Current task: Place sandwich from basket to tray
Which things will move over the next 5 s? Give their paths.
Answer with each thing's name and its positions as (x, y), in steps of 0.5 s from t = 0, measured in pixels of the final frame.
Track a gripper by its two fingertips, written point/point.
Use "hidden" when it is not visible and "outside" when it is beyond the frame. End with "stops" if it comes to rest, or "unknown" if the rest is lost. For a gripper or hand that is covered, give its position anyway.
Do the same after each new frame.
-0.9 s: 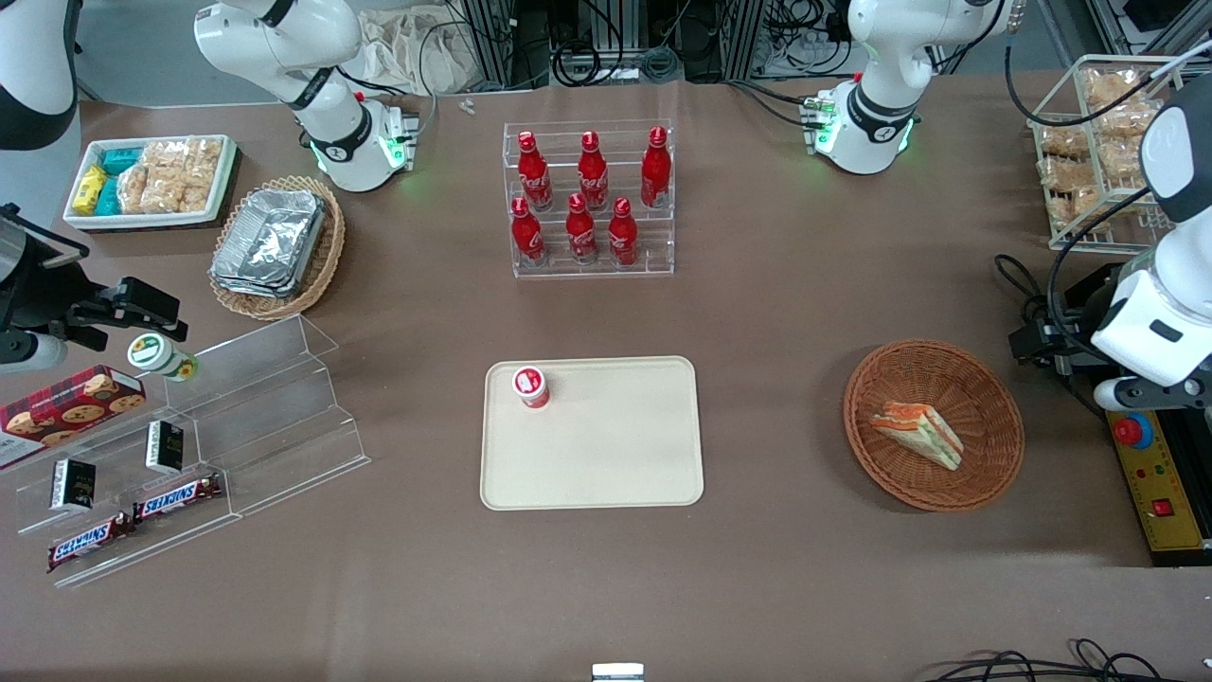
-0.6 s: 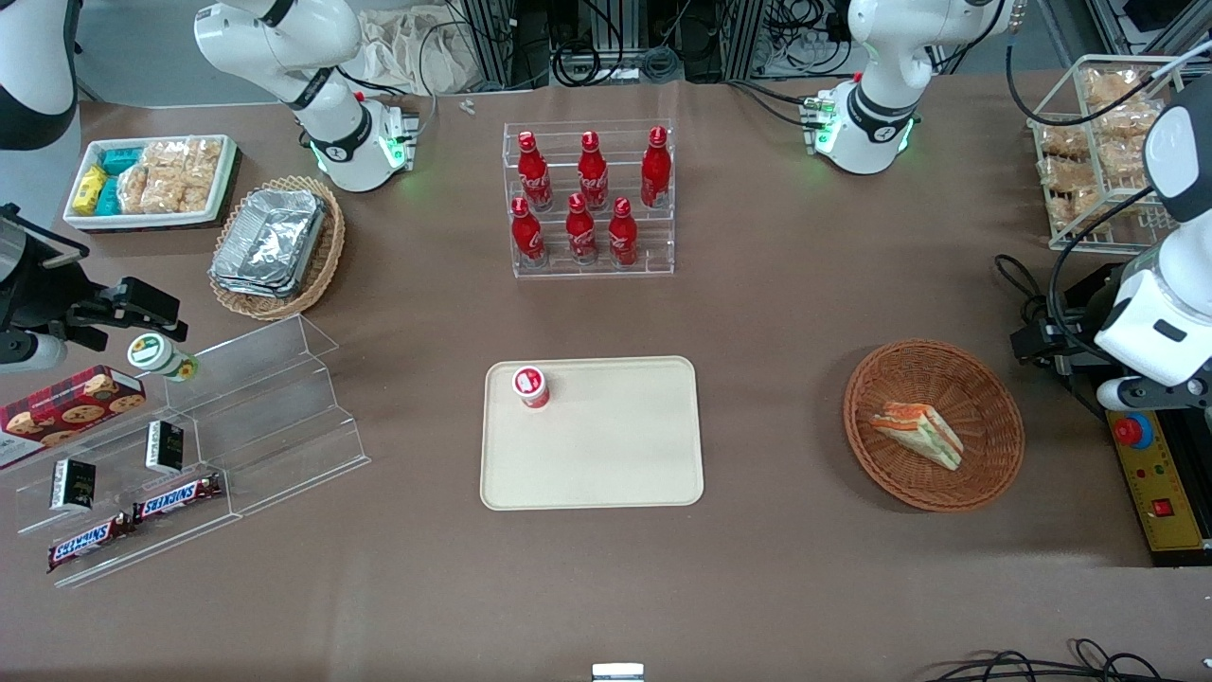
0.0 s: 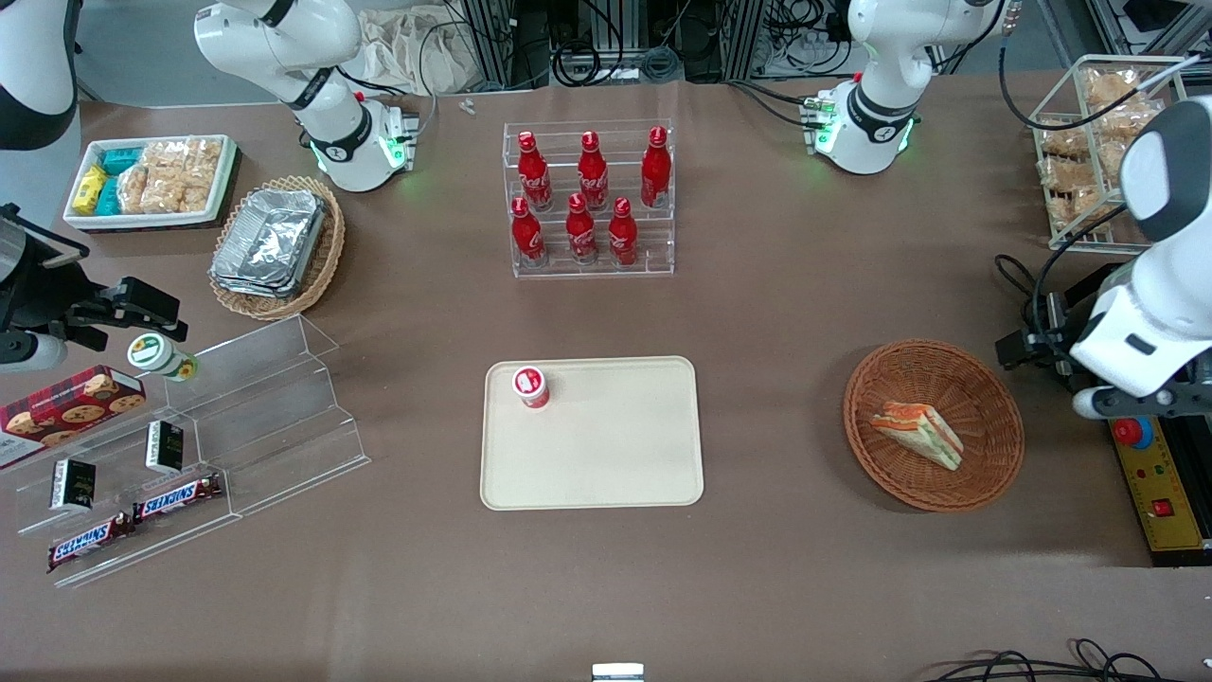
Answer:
wrapped triangular sandwich: (918, 434) (918, 434) (918, 434) (918, 434) (918, 434) (919, 433) (930, 414) (924, 370) (867, 359) (798, 365) (742, 385)
gripper: (1006, 366)/(1082, 361) (963, 397)/(1027, 386) (946, 422)/(989, 388) (934, 448)/(956, 400) (924, 456)/(942, 409) (923, 448)/(936, 418) (940, 427)/(944, 417) (938, 377)/(944, 368) (879, 356)/(890, 351) (801, 360)/(812, 358) (708, 379)/(718, 379)

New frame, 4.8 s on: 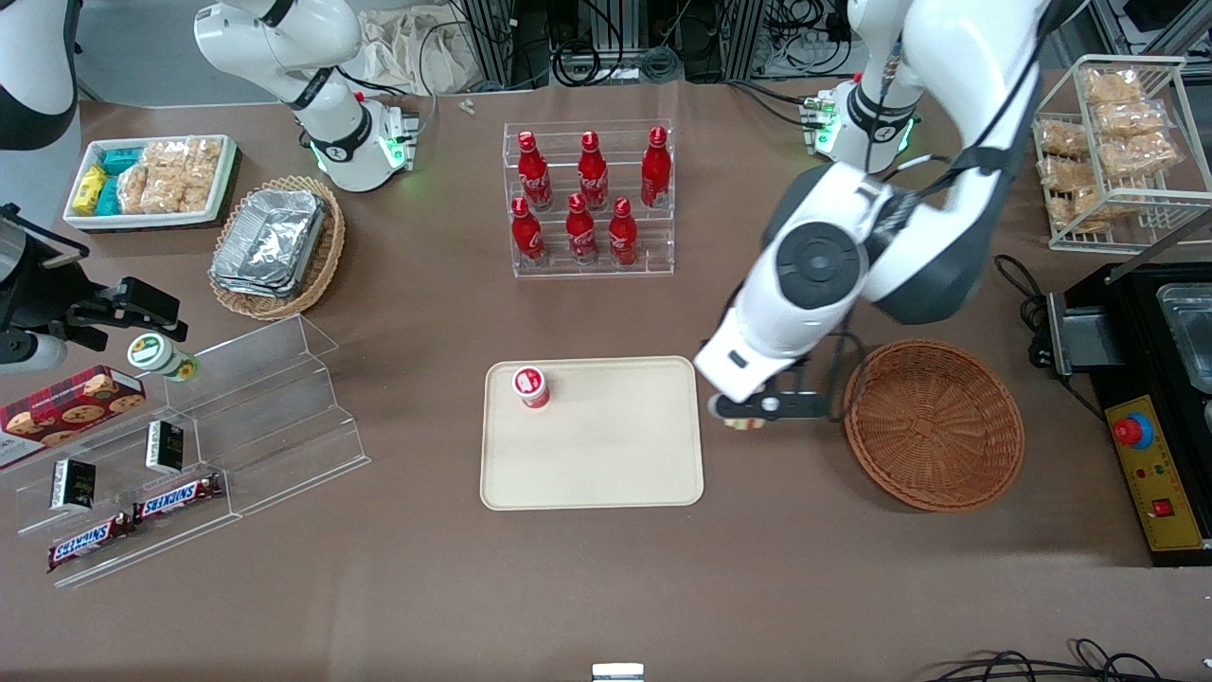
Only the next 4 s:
wrapped triangular sandwich: (742, 385) hidden hidden hidden (674, 426) stops
gripper: (739, 370)/(750, 370) (685, 403)/(694, 404) (671, 420)/(680, 420) (666, 419)/(686, 420) (673, 406)/(728, 406) (782, 378)/(848, 376) (917, 338)/(994, 333) (980, 329)/(1059, 317) (998, 331)/(1076, 317)

